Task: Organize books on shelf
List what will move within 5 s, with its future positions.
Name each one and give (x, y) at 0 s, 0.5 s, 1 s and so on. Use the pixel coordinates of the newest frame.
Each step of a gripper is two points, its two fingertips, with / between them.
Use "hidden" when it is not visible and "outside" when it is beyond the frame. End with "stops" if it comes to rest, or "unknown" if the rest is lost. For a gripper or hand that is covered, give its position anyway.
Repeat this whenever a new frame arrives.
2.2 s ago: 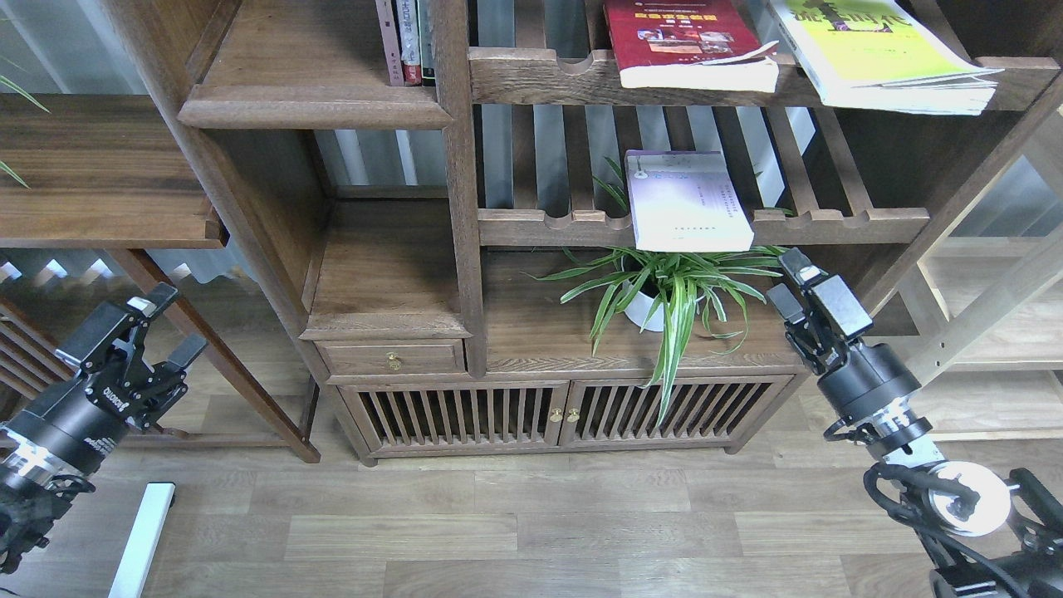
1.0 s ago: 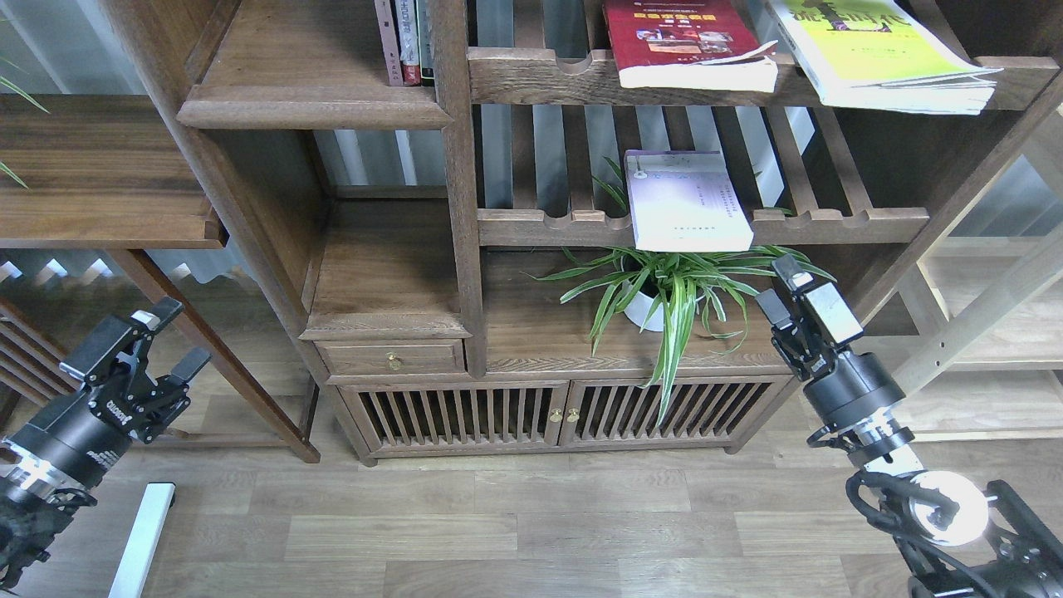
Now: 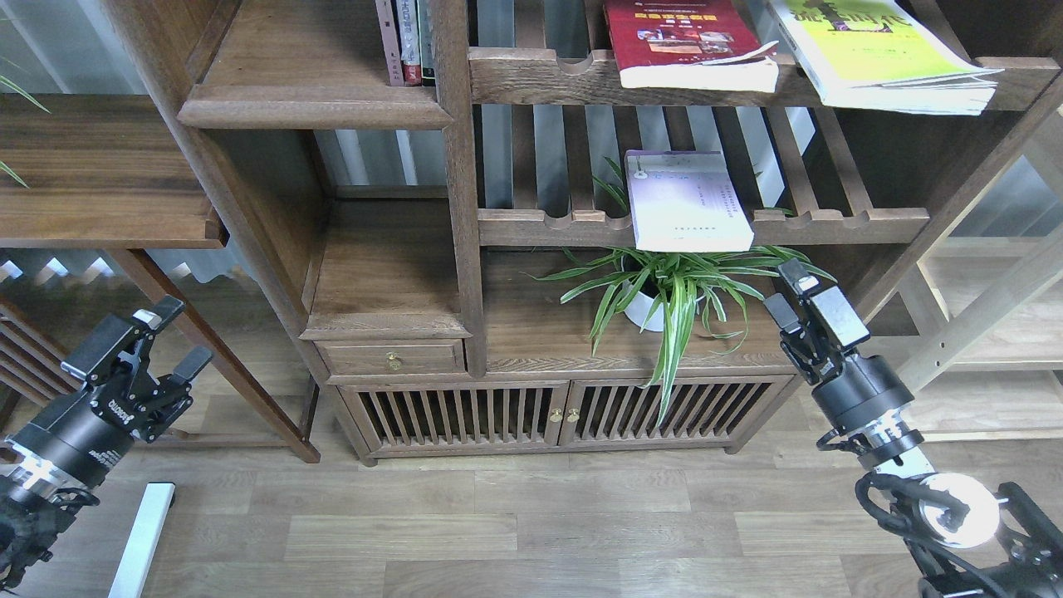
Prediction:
robot's left gripper: (173, 306)/(239, 343) (176, 309)/(242, 347) (178, 311)/(244, 348) (178, 326)/(241, 362) (167, 365)/(230, 393) (168, 366)/(231, 394) (170, 368)/(233, 395) stops
robot's right gripper: (810, 264)/(741, 298) (810, 267)/(741, 300) (811, 267)/(742, 300) (846, 245)/(773, 283) (880, 147)/(801, 179) (928, 95)/(844, 119) (928, 80)/(851, 99) (919, 62)/(873, 72) (890, 80)/(851, 90) (867, 71)/(847, 75) (876, 68)/(868, 70)

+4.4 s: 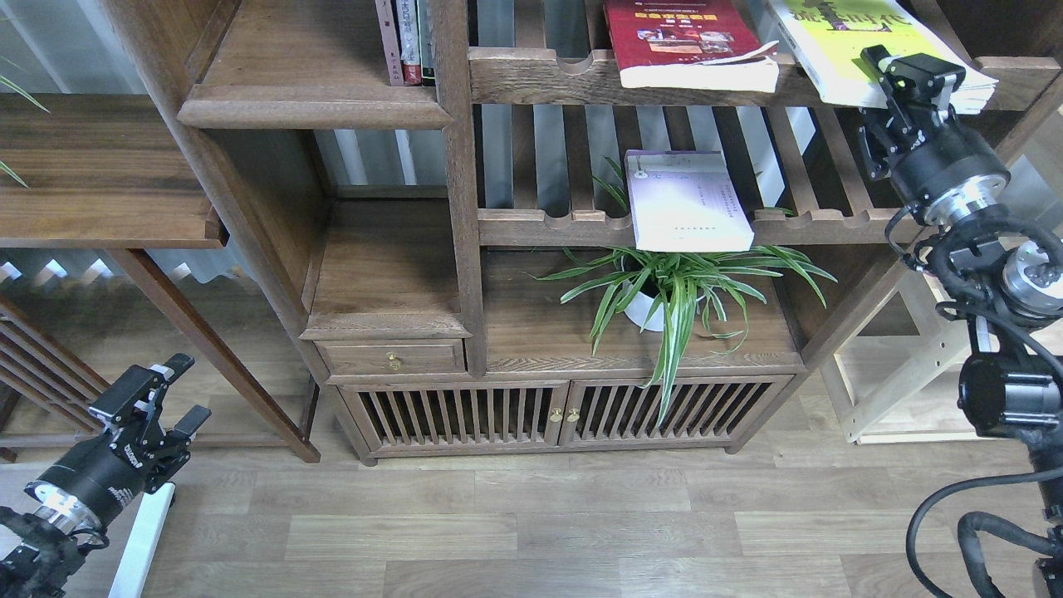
yellow-green book: (869, 28) (878, 38) (897, 63) (936, 142) (917, 266) (783, 404) (597, 473) (487, 497) (475, 477) (536, 439) (515, 472)
robot's left gripper: (176, 369)/(238, 397) (176, 371)/(238, 398) (181, 368)/(243, 394) (197, 352)/(257, 379) (220, 361)/(276, 391) (318, 389)/(362, 433) (370, 477)/(408, 532) (399, 509)/(437, 564) (412, 503)/(454, 564) (345, 548)/outside (343, 520)/(383, 585)
robot's right gripper: (868, 71)/(845, 76) (877, 63)/(868, 64) (855, 146)/(847, 148) (922, 189)/(914, 190) (895, 327)/(887, 329) (784, 438)/(777, 440) (588, 503)/(582, 509) (484, 534)/(478, 543) (481, 525)/(475, 534) (528, 474)/(522, 481) (508, 519)/(502, 526)

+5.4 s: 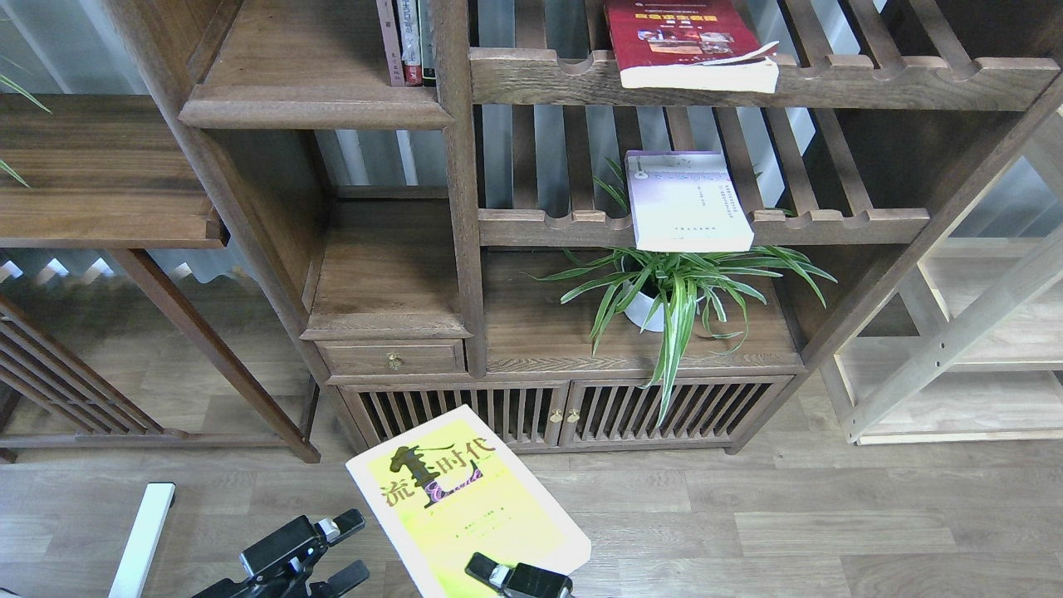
yellow-green book: (467, 512) (440, 527) (438, 525) (436, 523) (433, 517) (428, 521) (429, 515) (431, 510) (432, 505) (430, 499) (431, 491)
robot's left gripper: (355, 515)/(395, 579) (383, 514)/(422, 573) (397, 524)/(432, 574) (395, 521)/(426, 562) (374, 513)/(403, 550) (373, 511)/(399, 545) (379, 508)/(409, 557) (372, 475)/(407, 526) (385, 469)/(416, 511) (396, 493)/(418, 520) (397, 483)/(414, 504)
robot's right gripper: (469, 557)/(463, 566) (444, 579)/(438, 590) (443, 577)/(436, 589) (442, 575)/(435, 587) (440, 565)/(433, 578) (435, 571)/(428, 585) (438, 559)/(431, 573) (438, 557)/(431, 571) (438, 553)/(431, 567) (440, 533)/(433, 547) (441, 535)/(433, 549)

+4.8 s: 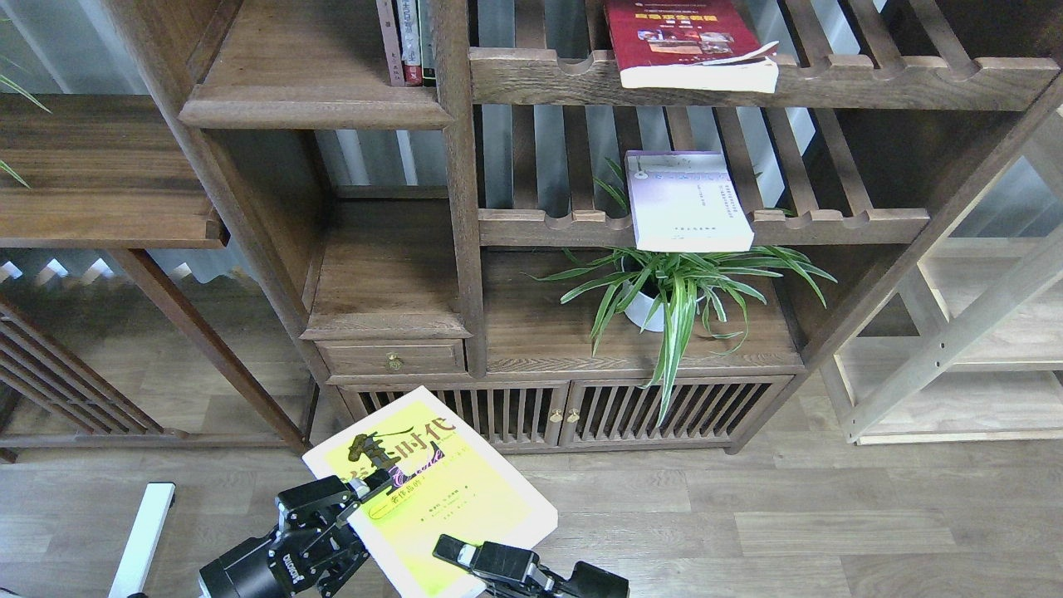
yellow-green book: (428, 497) (434, 481) (435, 481) (431, 491) (425, 501) (422, 506) (426, 509) (426, 513) (404, 500) (349, 460) (257, 378)
robot's left gripper: (394, 480)/(414, 502) (392, 482)/(406, 497) (384, 459)/(397, 472) (397, 492)/(409, 507) (389, 500)/(399, 512) (383, 500)/(392, 511) (370, 501)/(376, 509) (397, 509)/(402, 516) (389, 516)/(391, 518) (332, 469)/(334, 471) (213, 354)/(214, 356)
robot's right gripper: (438, 536)/(431, 551) (444, 518)/(437, 533) (438, 521)/(431, 536) (437, 524)/(430, 538) (430, 533)/(424, 548) (425, 550)/(419, 565) (426, 550)/(419, 565) (422, 558)/(415, 574) (431, 542)/(415, 580) (529, 508)/(500, 559) (592, 514)/(558, 558)

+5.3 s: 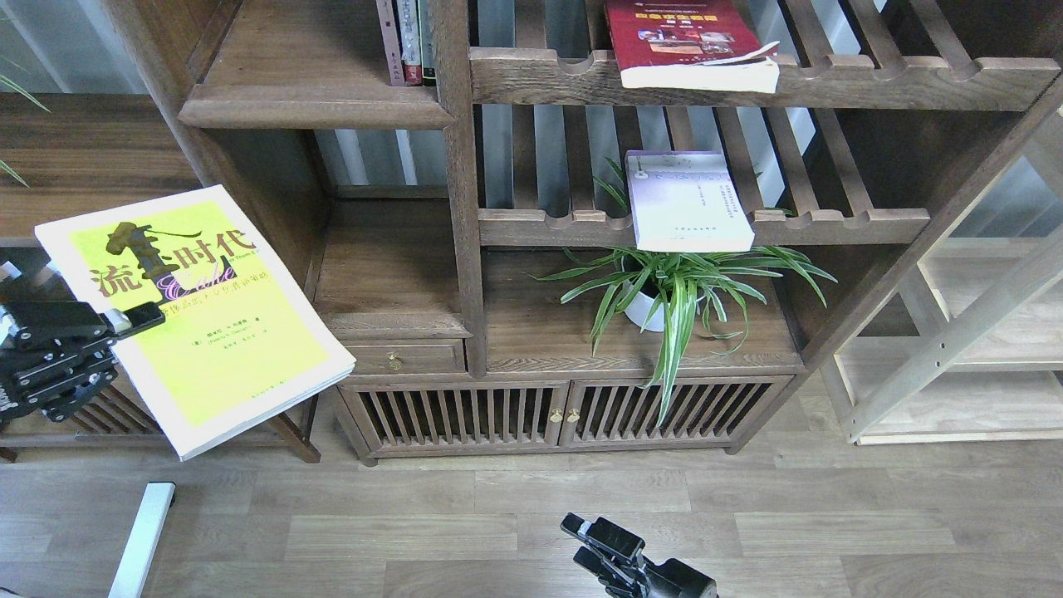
yellow-green book: (194, 319) (193, 306) (199, 284) (227, 272) (264, 294) (227, 306) (171, 294) (141, 278) (123, 241) (156, 178) (170, 122)
robot's left gripper: (171, 320)/(173, 323) (118, 313)/(121, 319) (127, 312)/(129, 316) (211, 263)/(213, 266) (238, 279)/(239, 281) (218, 328)/(219, 328) (170, 328)/(170, 329) (139, 320)/(139, 320) (101, 280)/(101, 280) (167, 230)/(167, 230) (180, 147)/(184, 149)
robot's right gripper: (587, 516)/(554, 561) (584, 521)/(551, 566) (581, 535)/(548, 582) (585, 534)/(552, 580) (592, 527)/(557, 571) (590, 529)/(556, 574) (590, 536)/(556, 581) (588, 542)/(554, 588) (588, 542)/(554, 588) (589, 537)/(555, 582) (591, 533)/(557, 578)

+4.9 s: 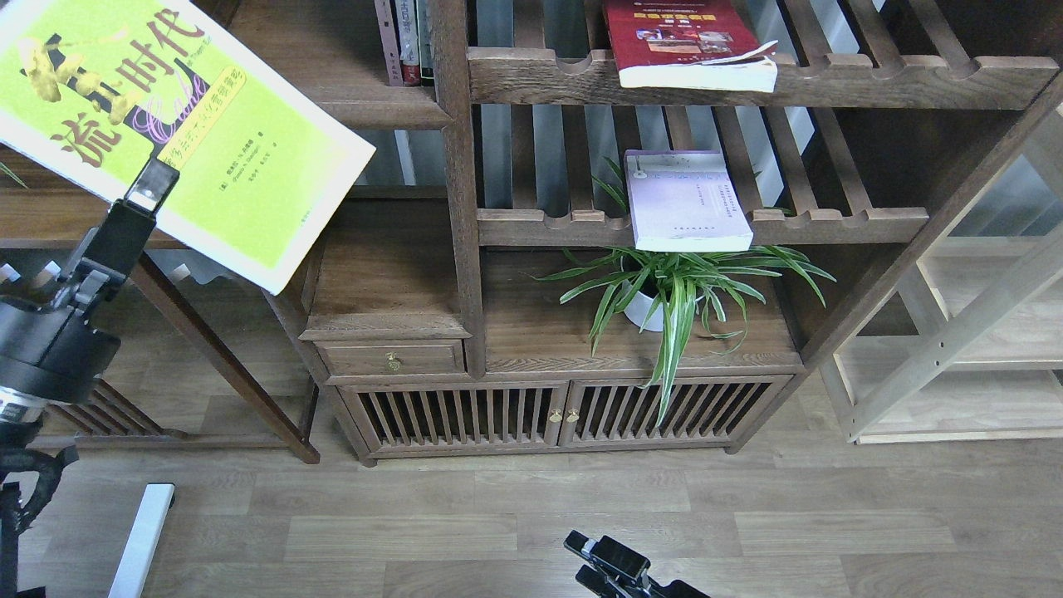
yellow-green book: (171, 126) (163, 100) (135, 69) (108, 31) (92, 1) (123, 3) (160, 0) (207, 8) (255, 16) (243, 0) (299, 0)
robot's left gripper: (178, 160)/(181, 162) (169, 127)/(173, 130) (102, 60)/(107, 64) (65, 47)/(70, 52) (71, 3)/(76, 8) outside outside outside outside outside outside
robot's right gripper: (591, 534)/(556, 579) (592, 532)/(557, 576) (588, 533)/(553, 577) (586, 531)/(551, 576) (584, 531)/(549, 576) (583, 532)/(548, 577) (580, 527)/(545, 573) (573, 529)/(538, 575) (570, 532)/(534, 579) (559, 546)/(523, 594) (571, 541)/(534, 586)

